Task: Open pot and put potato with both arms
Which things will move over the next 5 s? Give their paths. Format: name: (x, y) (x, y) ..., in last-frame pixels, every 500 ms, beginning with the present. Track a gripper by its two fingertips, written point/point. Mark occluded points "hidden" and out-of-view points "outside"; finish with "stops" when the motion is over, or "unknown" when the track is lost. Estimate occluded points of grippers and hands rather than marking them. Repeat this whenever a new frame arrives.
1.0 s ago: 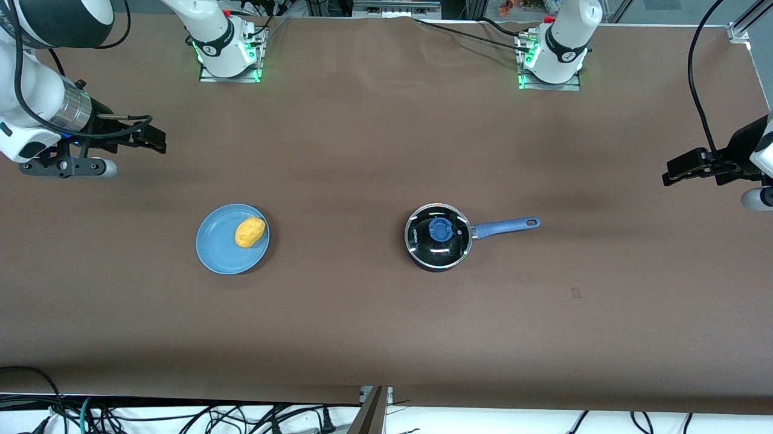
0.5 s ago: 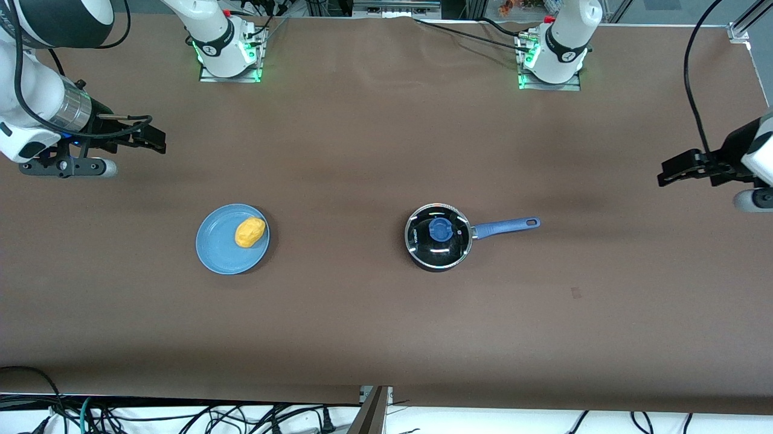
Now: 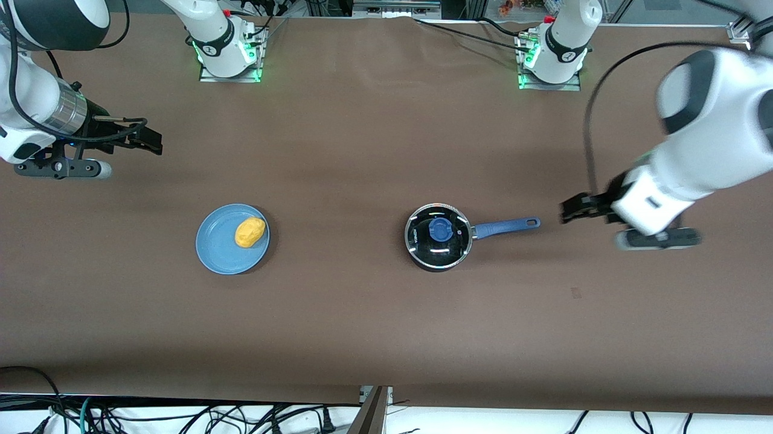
glass pot lid with blue knob: (437, 235) (437, 235) (437, 235) (437, 235) (437, 235) (437, 235) (457, 240) (487, 248) (519, 255) (614, 249) (642, 244)
robot's left gripper: (564, 219)/(606, 218) (475, 234)/(512, 232) (429, 228)/(464, 227) (424, 227)/(459, 227) (421, 227)/(455, 228) (423, 229)/(454, 229) (428, 230)/(450, 230) (432, 234)/(456, 234) (512, 248)/(538, 248) (622, 244)/(647, 249) (644, 236)/(666, 241)
robot's right gripper: (115, 150)/(159, 150) (115, 150)/(158, 151) (118, 154)/(161, 155) (118, 157)/(161, 158) (118, 157)/(161, 156) (128, 161)/(170, 160) (133, 162)/(175, 160) (142, 178)/(183, 178) (183, 205)/(219, 215) (222, 233)/(253, 244) (229, 234)/(258, 244)

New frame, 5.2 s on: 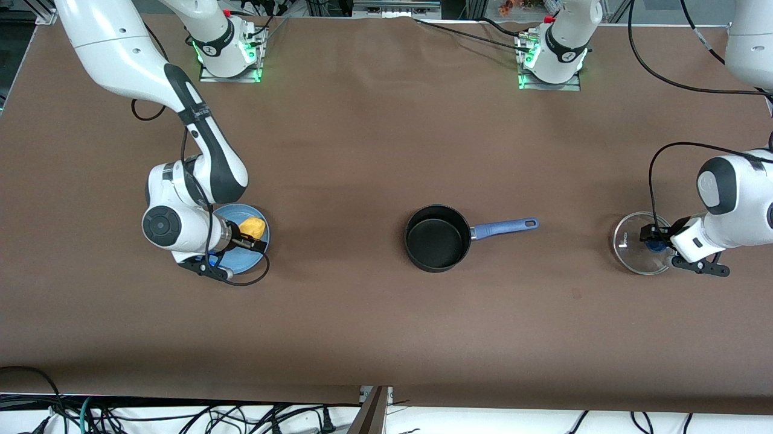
yellow potato: (250, 231) (252, 233) (256, 234) (333, 221) (429, 203) (430, 234) (433, 253) (437, 248) (442, 244) stops
robot's left gripper: (644, 238)/(666, 242) (642, 239)/(663, 243) (663, 239)/(699, 244) (672, 183)/(719, 185) (661, 172)/(710, 174) (654, 170)/(702, 168) (654, 175)/(702, 173) (658, 180)/(706, 178) (663, 185)/(711, 183) (666, 192)/(714, 190) (666, 193)/(714, 191)
robot's right gripper: (231, 234)/(260, 244) (235, 231)/(263, 242) (242, 235)/(261, 241) (325, 214)/(342, 226) (420, 200)/(436, 213) (415, 218)/(434, 232) (405, 223)/(430, 241) (326, 232)/(361, 243) (178, 191)/(223, 193) (122, 174)/(169, 172) (124, 177)/(171, 175)

